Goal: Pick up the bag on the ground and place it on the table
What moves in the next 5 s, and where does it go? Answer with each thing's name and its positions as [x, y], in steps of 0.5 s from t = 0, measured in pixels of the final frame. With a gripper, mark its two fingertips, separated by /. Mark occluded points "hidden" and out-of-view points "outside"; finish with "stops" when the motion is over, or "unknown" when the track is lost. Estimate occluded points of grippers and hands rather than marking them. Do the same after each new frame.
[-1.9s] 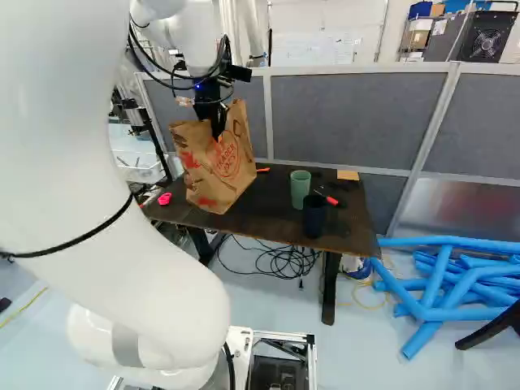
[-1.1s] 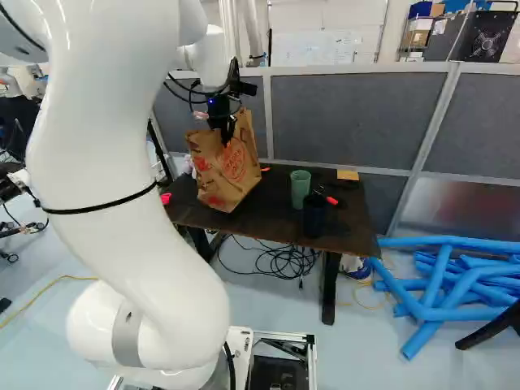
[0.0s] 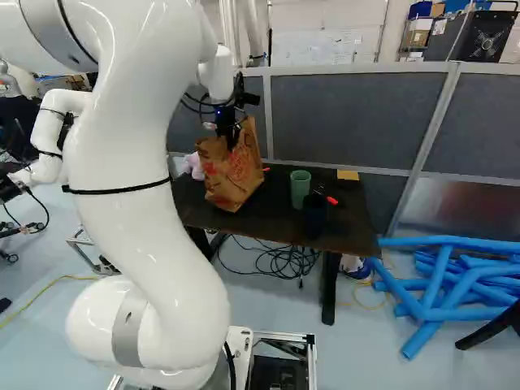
robot gripper: [230, 153]/[233, 154] [232, 158]/[235, 159] [218, 156]/[244, 161] [213, 154]/[248, 159] [211, 149]/[247, 155] [208, 144]/[244, 150] [205, 138]/[242, 145] [202, 134]/[239, 141] stops

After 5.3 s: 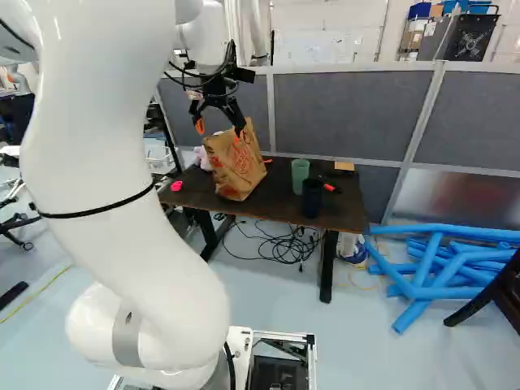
brown paper bag: [236, 162] [239, 156] [243, 151] stops
robot gripper: [201, 134]/[238, 141] [201, 134]/[238, 141] [201, 134]/[238, 141] [201, 134]/[238, 141] [202, 135]/[239, 142] [204, 137]/[241, 144] [208, 141]/[245, 148] [214, 148]/[250, 155] [221, 155]/[256, 163] [226, 160]/[260, 168] [231, 166]/[264, 173]

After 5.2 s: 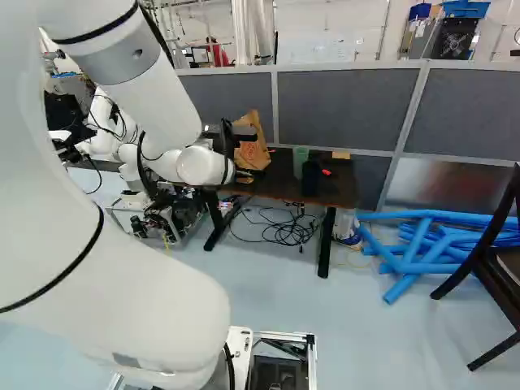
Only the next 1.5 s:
robot gripper: [233, 168]/[266, 175] [234, 173]/[265, 180] [234, 179]/[265, 186] [233, 181]/[264, 188]

